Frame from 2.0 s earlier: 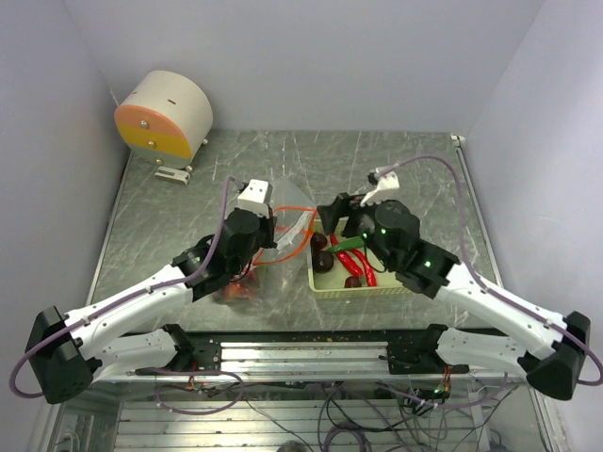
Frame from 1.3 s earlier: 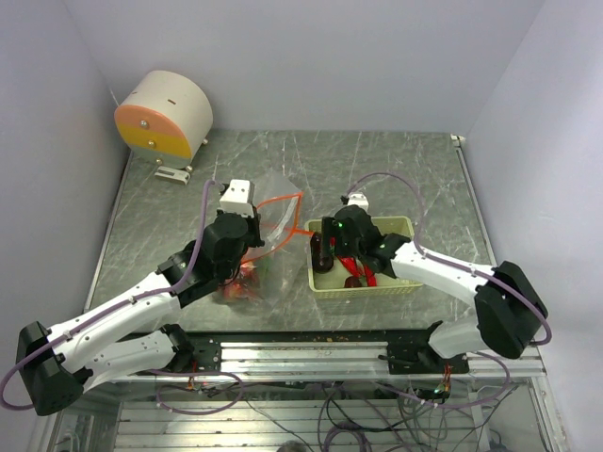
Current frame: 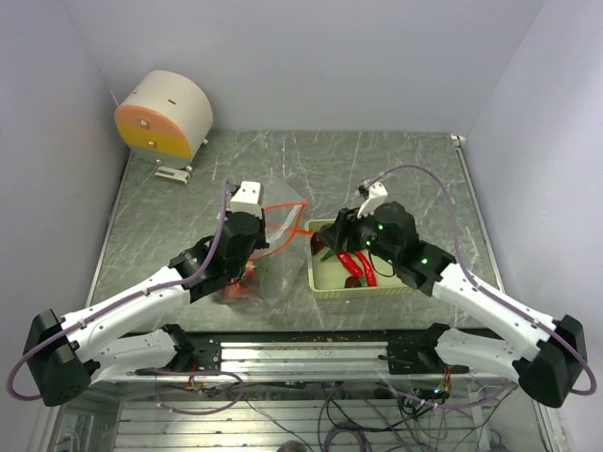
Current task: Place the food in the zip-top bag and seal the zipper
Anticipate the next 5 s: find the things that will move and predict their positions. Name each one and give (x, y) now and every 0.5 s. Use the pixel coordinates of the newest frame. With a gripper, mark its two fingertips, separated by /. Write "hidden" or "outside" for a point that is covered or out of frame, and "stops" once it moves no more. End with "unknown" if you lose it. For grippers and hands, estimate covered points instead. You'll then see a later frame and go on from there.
clear zip-top bag with orange zipper: (274, 222) (275, 223) (275, 221) (278, 222) (273, 222) (259, 218) (253, 217) (253, 217) (256, 218) (265, 221) (275, 221)
dark purple plum: (331, 237) (293, 230) (293, 219) (294, 233) hidden hidden hidden hidden hidden hidden hidden
green cucumber: (341, 248) (341, 248) (341, 248) (341, 248) (341, 248) (341, 248) (341, 248) (345, 251) (356, 243) (334, 225) (308, 214)
dark red fig: (352, 282) (352, 282) (352, 282) (352, 282) (352, 282) (352, 282) (352, 282) (354, 282) (365, 279) (367, 279) hidden
robot's left gripper: (262, 219)/(262, 219) (264, 220)/(264, 220) (269, 213)/(269, 213) (285, 214)/(285, 214) (270, 207)/(270, 207) (248, 206)/(248, 206) (249, 210)/(249, 210) (249, 211)/(249, 211) (250, 212)/(250, 212) (263, 215)/(263, 215) (278, 208)/(278, 208)
robot's right gripper: (322, 232)/(338, 227) (285, 229)/(295, 222) (286, 212)/(300, 208) (280, 206)/(308, 200) (303, 203)/(337, 195) (324, 230)/(354, 227) (335, 237)/(357, 239) (343, 244)/(362, 249) (354, 232)/(362, 234) (328, 204)/(333, 202) (293, 206)/(299, 203)

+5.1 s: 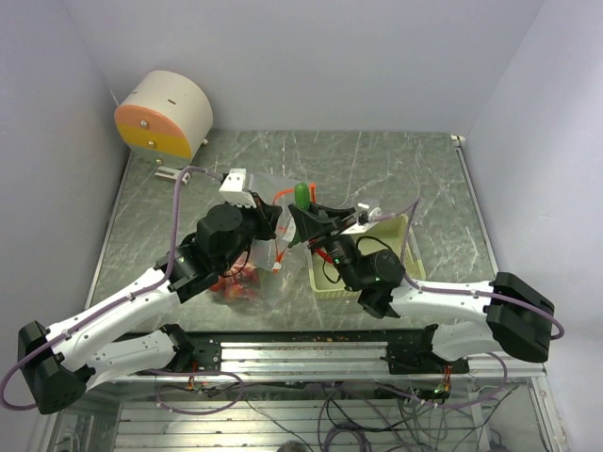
green cucumber: (301, 213) (299, 216) (288, 232) (282, 233) (273, 243) (271, 244) stops
dark red fig: hidden hidden hidden (367, 279) (367, 279) (365, 278) (361, 277) (354, 247) (317, 219) (292, 233) (278, 223)
robot's left gripper: (280, 208)/(280, 208) (283, 208)/(283, 208) (283, 206)/(283, 206) (266, 197)/(266, 197) (259, 202)/(259, 202) (257, 204)/(257, 204) (258, 205)/(258, 205) (263, 205)/(263, 205) (274, 209)/(274, 209) stops
robot's right gripper: (292, 203)/(300, 199) (287, 200)/(296, 197) (282, 202)/(311, 193) (332, 226)/(359, 226) (346, 266)/(372, 264) (347, 277)/(371, 272) (357, 267)/(360, 266) (350, 235)/(355, 234) (313, 200)/(316, 198) (282, 196)/(296, 190) (321, 195)/(344, 193)

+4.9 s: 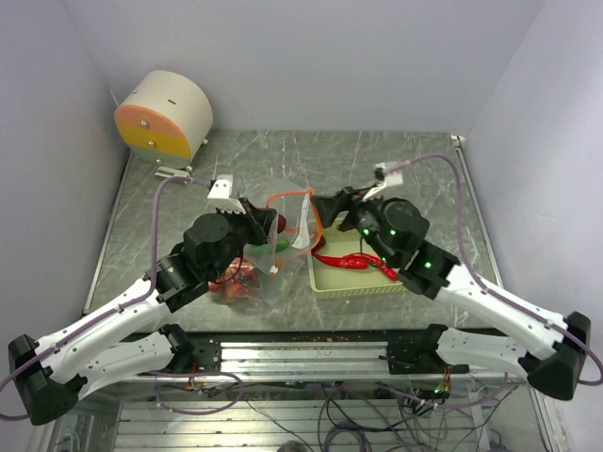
dark red fig: (278, 223) hidden hidden hidden hidden hidden hidden hidden (272, 213) stops
dark red fig: (318, 242) (318, 242) (318, 242) (319, 242) (334, 225) (324, 217) (299, 233) (291, 248) (289, 249) stops
robot's right gripper: (313, 195)/(335, 192) (341, 222)/(363, 226) (319, 238)/(340, 241) (314, 239)/(332, 241) (330, 220)/(344, 223) (337, 206)/(349, 201) (282, 229)/(308, 215) (324, 214)/(356, 208) (333, 262)/(362, 257) (329, 263)/(348, 255) (335, 265)/(343, 261)

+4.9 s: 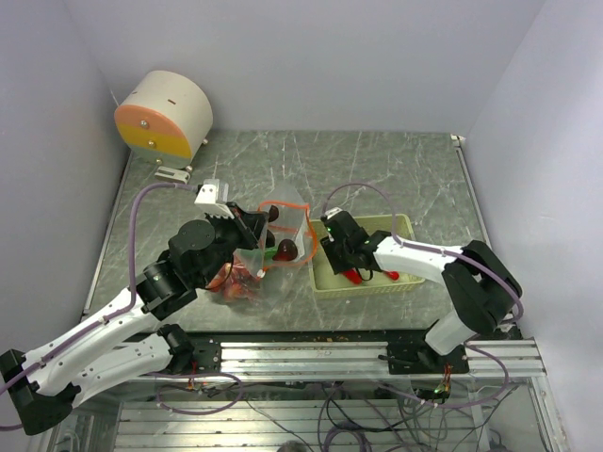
red chili pepper: (342, 263) (349, 250) (335, 223) (295, 220) (315, 217) (300, 256) (300, 248) (286, 236) stops
red chili pepper: (378, 264) (378, 264) (378, 264) hidden hidden (378, 264) (378, 264) (378, 264) (370, 261) (344, 225) (292, 227)
robot's left gripper: (267, 214)/(267, 214) (267, 214)/(267, 214) (275, 214)/(275, 214) (284, 211)/(284, 211) (281, 210)/(281, 210) (280, 209)/(280, 209) (274, 206)/(274, 206) (266, 205)/(266, 205) (265, 206)/(265, 206) (268, 207)/(268, 207) (275, 209)/(275, 209)
robot's right gripper: (334, 265)/(344, 260) (342, 246)/(349, 244) (328, 219)/(333, 215) (288, 216)/(294, 212) (287, 220)/(321, 206) (319, 219)/(355, 213) (362, 251)/(396, 256) (362, 260)/(386, 259) (366, 264)/(370, 264) (343, 225)/(346, 224) (284, 237)/(286, 234)

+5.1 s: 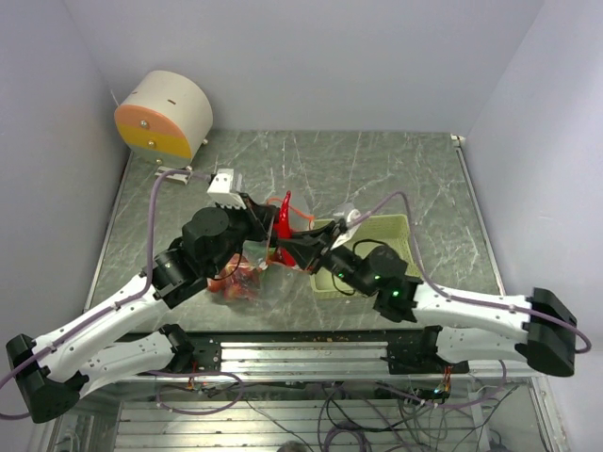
clear zip-top bag with orange zipper: (277, 233) (275, 231) (274, 231) (273, 232) (277, 232) (283, 232) (289, 232) (292, 232) (294, 235) (294, 238) (290, 239)
green cucumber: (266, 252) (265, 252) (265, 252) (265, 253) (266, 254) (269, 255) (275, 255) (276, 253) (279, 256) (282, 256) (283, 244)
red chili pepper: (284, 229) (294, 229) (294, 229) (292, 229) (298, 220) (307, 216) (321, 217) (324, 215) (326, 219) (327, 222) (317, 231)
robot's left gripper: (275, 207)/(275, 207) (272, 206)/(272, 206) (272, 206)/(272, 206) (271, 207)/(271, 207) (268, 208)/(268, 208) (235, 209)/(266, 216) (244, 226)/(264, 244) (261, 233)/(278, 252) (268, 228)/(278, 239) (275, 231)/(283, 245) (277, 240)/(277, 240)
robot's right gripper: (280, 237)/(283, 234) (272, 237)/(296, 221) (270, 263)/(293, 229) (261, 282)/(273, 252) (265, 256)/(265, 255) (273, 239)/(274, 238) (279, 233)/(280, 232) (280, 232)/(281, 231) (282, 240)/(283, 239) (283, 245)/(284, 244) (283, 245)/(284, 244)

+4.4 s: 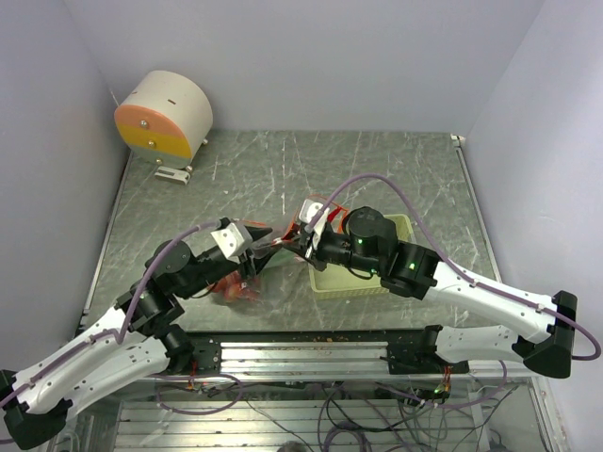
clear zip-top bag with orange zipper: (295, 237) (291, 239) (286, 241) (284, 243) (282, 247) (283, 247) (282, 247) (273, 246) (258, 242) (251, 228) (251, 195)
dark purple plum: hidden hidden (261, 250) (261, 252) (260, 255) (260, 255) (259, 255) (249, 257) (228, 257) (220, 258) hidden
green cucumber: (282, 258) (283, 246) (284, 233) (283, 232) (280, 234) (280, 235) (279, 236) (266, 245) (245, 252) (237, 252) hidden
dark red fig: hidden hidden hidden hidden hidden hidden hidden (254, 245) (240, 244) (235, 244) hidden
dark red fig: hidden hidden hidden hidden hidden hidden hidden (263, 256) (251, 254) (247, 250) hidden
red chili pepper: hidden hidden (285, 258) (285, 259) (285, 260) (285, 260) (285, 260) (281, 258) (266, 257) (259, 249) (253, 218)
red chili pepper: (328, 221) (318, 230) (308, 238) (304, 242) (300, 246) (301, 247) (301, 248) (291, 248) (282, 243) (273, 234) (264, 205)
robot's left gripper: (273, 230)/(282, 245) (279, 241)/(279, 241) (258, 228)/(258, 228) (257, 232)/(257, 232) (261, 234)/(261, 234) (261, 234)/(261, 234) (261, 235)/(261, 235) (250, 235)/(250, 235) (218, 224)/(218, 224) (204, 209)/(204, 209) (228, 159)/(228, 159)
robot's right gripper: (283, 245)/(284, 244) (284, 245)/(284, 244) (294, 250)/(303, 232) (271, 241)/(279, 214) (254, 238)/(255, 227) (251, 242)/(251, 231) (252, 236)/(251, 233) (272, 223)/(273, 219) (298, 209)/(299, 206) (310, 201)/(336, 176) (315, 194)/(346, 185)

